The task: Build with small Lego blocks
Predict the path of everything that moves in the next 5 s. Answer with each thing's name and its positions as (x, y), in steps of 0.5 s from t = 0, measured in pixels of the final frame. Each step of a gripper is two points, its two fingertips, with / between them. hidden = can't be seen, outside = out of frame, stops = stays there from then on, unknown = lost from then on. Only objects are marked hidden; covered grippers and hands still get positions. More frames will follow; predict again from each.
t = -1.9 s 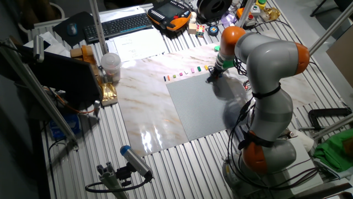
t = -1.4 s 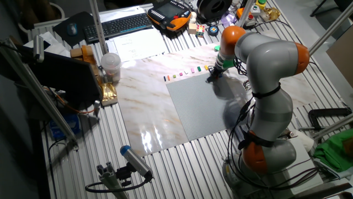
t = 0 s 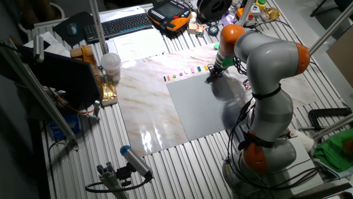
yellow Lego brick: (206, 67) (206, 67) (206, 67) (206, 67) (206, 67) (206, 67) (206, 67) (207, 68) (209, 69) (210, 74) (210, 76)
robot gripper: (212, 75)/(218, 73) (209, 72)/(214, 71) (205, 70)/(211, 68) (204, 69)/(209, 67) (203, 69)/(209, 67) (204, 69)/(208, 67) (204, 69)/(208, 67) (205, 69)/(209, 67) (207, 70)/(210, 68) (208, 75)/(212, 74) (208, 76)/(212, 75)

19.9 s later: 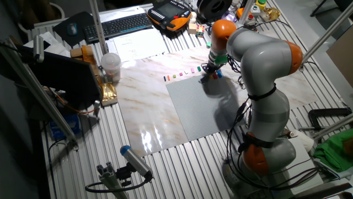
dark green Lego brick: (199, 69) (199, 69) (199, 69) (199, 69) (199, 69) (199, 69) (199, 69) (200, 69) (203, 70) (205, 74) (205, 75)
robot gripper: (208, 73)/(211, 72) (205, 72)/(209, 71) (200, 71)/(206, 69) (198, 70)/(204, 68) (197, 70)/(202, 68) (197, 70)/(202, 68) (197, 70)/(201, 69) (198, 69)/(202, 68) (201, 70)/(204, 69) (204, 75)/(207, 74) (203, 76)/(207, 75)

